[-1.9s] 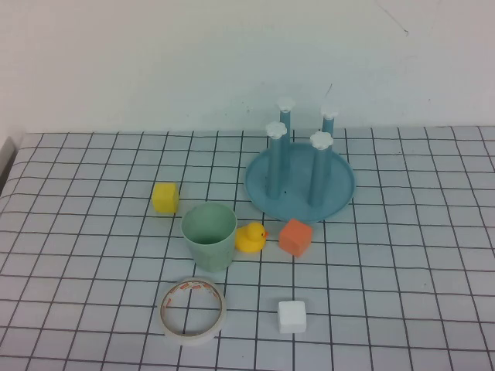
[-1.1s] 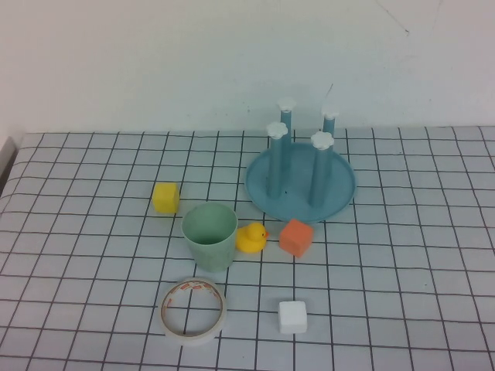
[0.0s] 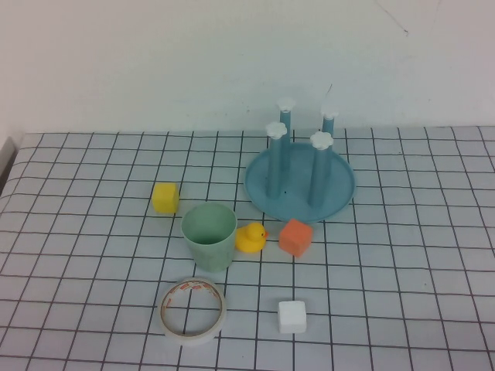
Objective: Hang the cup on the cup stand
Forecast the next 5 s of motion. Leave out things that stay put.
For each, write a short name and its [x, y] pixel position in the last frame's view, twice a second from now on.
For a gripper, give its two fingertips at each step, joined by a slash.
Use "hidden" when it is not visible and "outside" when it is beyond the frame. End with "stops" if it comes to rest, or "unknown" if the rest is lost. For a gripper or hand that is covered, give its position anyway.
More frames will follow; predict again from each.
pale green cup: [210, 237] [210, 237] [210, 237] [210, 237] [210, 237] [210, 237] [210, 237] [206, 220] [160, 120] [87, 121] [134, 128]
robot's left gripper: outside outside outside outside [60, 206]/[60, 206] [161, 181]/[192, 194] [182, 210]/[213, 218] [198, 228]/[199, 228] [157, 104]/[158, 104] [11, 130]/[11, 130] [58, 90]/[58, 90]

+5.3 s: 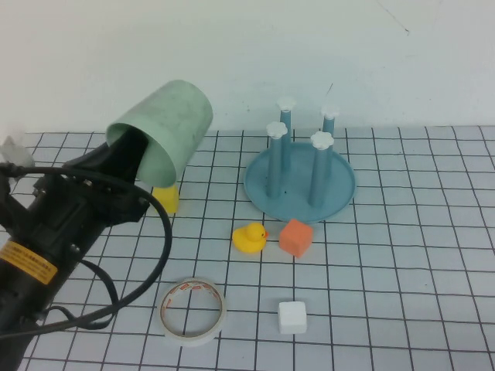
pale green cup: [162, 132] [189, 111] [190, 109] [192, 111] [195, 117] [194, 116] [193, 111] [200, 121] [204, 121] [222, 102] [256, 63]
robot's left gripper: [136, 135]/[137, 135] [163, 109]/[163, 109] [163, 107]/[164, 107] [163, 107]/[164, 107] [167, 109]/[168, 109] [164, 110]/[164, 110] [166, 107]/[167, 107] [173, 112]/[174, 112] [170, 111]/[177, 114] [177, 121]/[215, 145] [126, 125]/[162, 142]
robot's right gripper: outside outside [362, 143]/[365, 186] [296, 111]/[307, 162] [260, 55]/[282, 108] [219, 87]/[239, 142] [192, 52]/[217, 107] [181, 70]/[209, 120] [182, 73]/[208, 116] [188, 31]/[222, 59] outside

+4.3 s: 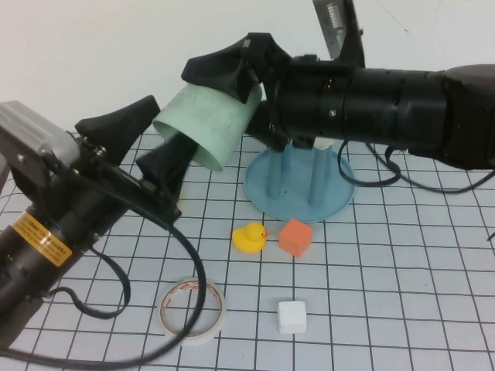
pale green cup: [209, 117] [243, 79] [277, 40] [272, 46] [295, 58] [292, 66] [290, 75] [288, 78] [287, 88] [281, 126] [279, 124]
robot's left gripper: [162, 109]/[199, 126] [171, 125]/[208, 151] [96, 146]/[130, 161] [117, 174]/[141, 190] [101, 191]/[120, 199] [110, 195]/[111, 195] [112, 198]/[112, 198] [111, 196]/[111, 196] [111, 196]/[111, 196] [110, 196]/[111, 196] [79, 177]/[80, 177]
robot's right gripper: [188, 68]/[217, 105] outside [240, 22]/[284, 2] [243, 35]/[284, 19] [273, 41]/[311, 40] [260, 65]/[297, 62] [267, 63]/[304, 59] [268, 64]/[305, 58] [265, 64]/[307, 58] [288, 54]/[309, 51] outside

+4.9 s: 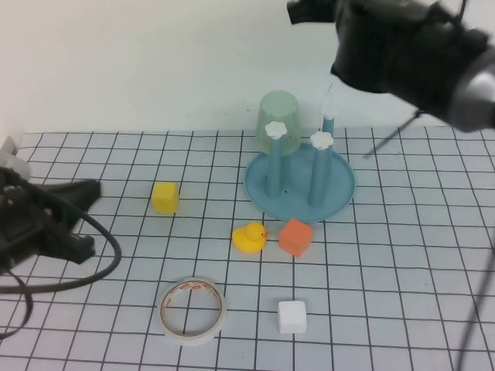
robot's left gripper: [96, 186]/[96, 186] [31, 183]/[32, 183] outside [58, 355]/[58, 355] outside outside outside stops
robot's right gripper: outside [302, 49]/[302, 49] [382, 159]/[382, 159] outside outside outside [480, 263]/[480, 263] outside outside outside outside

